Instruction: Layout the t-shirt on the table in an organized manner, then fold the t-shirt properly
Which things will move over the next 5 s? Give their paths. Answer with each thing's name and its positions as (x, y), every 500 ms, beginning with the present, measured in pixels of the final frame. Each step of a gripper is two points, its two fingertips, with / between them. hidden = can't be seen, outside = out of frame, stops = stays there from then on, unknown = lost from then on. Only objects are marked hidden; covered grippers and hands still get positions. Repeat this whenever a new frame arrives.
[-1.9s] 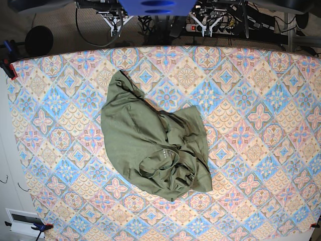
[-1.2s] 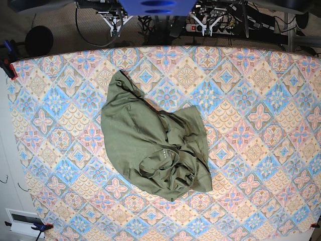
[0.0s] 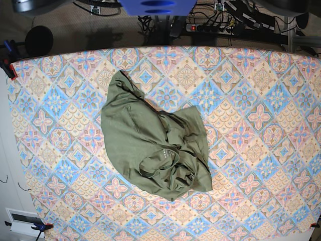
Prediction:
robot's left gripper: outside outside (221, 2)/(221, 2) (224, 29)/(224, 28) (224, 59)/(224, 59) (221, 65)/(221, 65) stops
robot's right gripper: outside outside (52, 7)/(52, 7) (51, 30)/(51, 30) (87, 71)/(87, 71) (121, 96)/(113, 100) (129, 124)/(120, 128) (127, 112)/(119, 116) (134, 104)/(124, 109) (125, 119)/(125, 119) (132, 115)/(131, 116)

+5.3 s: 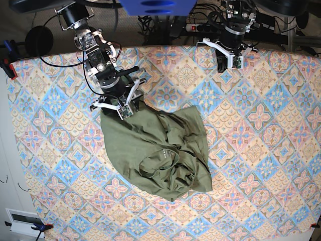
olive green t-shirt: (154, 142) (154, 142) (155, 143) (154, 144) (154, 144) (153, 145) (151, 145) (150, 145) stops
robot's left gripper: (219, 66)/(218, 66) (219, 66)/(218, 66) (219, 67)/(219, 67) (220, 73)/(220, 73) (221, 83)/(220, 83) (220, 88)/(219, 88) (210, 101)/(205, 101) (214, 110)/(201, 109) (217, 128)/(204, 128) (199, 131)/(187, 129) (195, 127)/(195, 127)
robot's right gripper: (133, 106)/(121, 112) (129, 101)/(119, 106) (129, 110)/(128, 110) (120, 116)/(119, 116) (91, 126)/(90, 127) (87, 126)/(87, 126) (78, 129)/(77, 129) (81, 128)/(80, 128) (71, 128)/(70, 128) stops

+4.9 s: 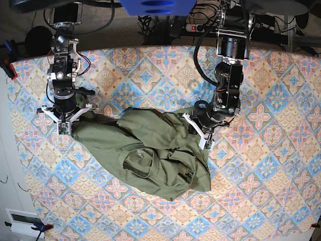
olive green t-shirt: (148, 145) (148, 145) (149, 145) (149, 145) (151, 145) (161, 140) (175, 131) (185, 119) stops
robot's left gripper: (191, 127)/(190, 127) (209, 117)/(209, 116) (212, 130)/(200, 127) (205, 130)/(190, 127) (200, 128)/(199, 128) (243, 130)/(242, 130) (253, 114)/(252, 113) (252, 87)/(252, 87) (255, 88)/(249, 83) (266, 109)/(253, 108) (259, 123)/(248, 125)
robot's right gripper: (72, 128)/(71, 128) (72, 127)/(71, 127) (77, 127)/(76, 127) (76, 126)/(75, 126) (75, 127)/(75, 127) (73, 127)/(72, 127) (70, 119)/(70, 119) (61, 108)/(61, 108) (64, 117)/(58, 116) (65, 114)/(59, 113) (69, 114)/(63, 113)

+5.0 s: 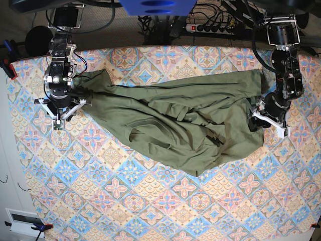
olive green t-shirt: (186, 118) (186, 118) (186, 118) (194, 124) (209, 135) (212, 137) stops
robot's left gripper: (259, 123)/(248, 125) (258, 119)/(248, 122) (247, 126)/(242, 128) (255, 171)/(255, 172) (294, 208)/(291, 210) (289, 170)/(276, 177) (288, 107)/(275, 112) (290, 114)/(276, 119) (277, 112)/(265, 117) (267, 113)/(266, 113) (278, 101)/(277, 101)
robot's right gripper: (69, 114)/(63, 113) (69, 114)/(63, 113) (69, 114)/(63, 113) (68, 114)/(62, 113) (75, 114)/(69, 113) (89, 112)/(83, 112) (90, 114)/(84, 115) (91, 112)/(85, 113) (91, 112)/(85, 112) (91, 112)/(85, 112) (100, 111)/(94, 112)

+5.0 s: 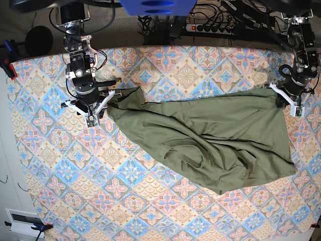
olive green t-shirt: (214, 136) (219, 129) (220, 128) (220, 128) (220, 128) (219, 128) (218, 128) (213, 129) (195, 139) (188, 142) (188, 142)
robot's left gripper: (278, 101)/(277, 101) (277, 77)/(276, 77) (284, 70)/(271, 64) (282, 69)/(267, 63) (279, 68)/(264, 62) (279, 68)/(264, 63) (279, 68)/(264, 63) (280, 81)/(265, 78) (283, 85)/(268, 83) (265, 84)/(252, 84) (261, 93)/(249, 95)
robot's right gripper: (100, 111)/(94, 112) (101, 111)/(94, 112) (123, 104)/(111, 108) (129, 108)/(116, 113) (132, 127)/(120, 133) (136, 117)/(126, 125) (133, 113)/(132, 113) (118, 140)/(117, 140) (79, 166)/(78, 166) (75, 151)/(74, 151) (75, 154)/(75, 154)

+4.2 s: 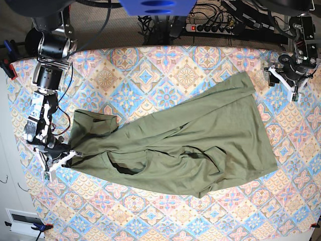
olive green t-shirt: (188, 143) (188, 142) (188, 142) (188, 146) (187, 163) (191, 217) (155, 228) (163, 222) (160, 163) (160, 133) (160, 127)
robot's left gripper: (283, 82)/(268, 79) (262, 84)/(250, 86) (249, 94)/(236, 93) (251, 103)/(251, 103) (280, 176)/(279, 176) outside outside outside (283, 161)/(283, 161) (285, 106)/(285, 106) (276, 78)/(276, 77)
robot's right gripper: (72, 160)/(71, 160) (75, 155)/(74, 155) (75, 154)/(75, 154) (75, 154)/(74, 154) (70, 178)/(69, 178) outside outside (30, 223)/(29, 222) (46, 151)/(45, 151) (56, 103)/(55, 103) (53, 81)/(52, 81)

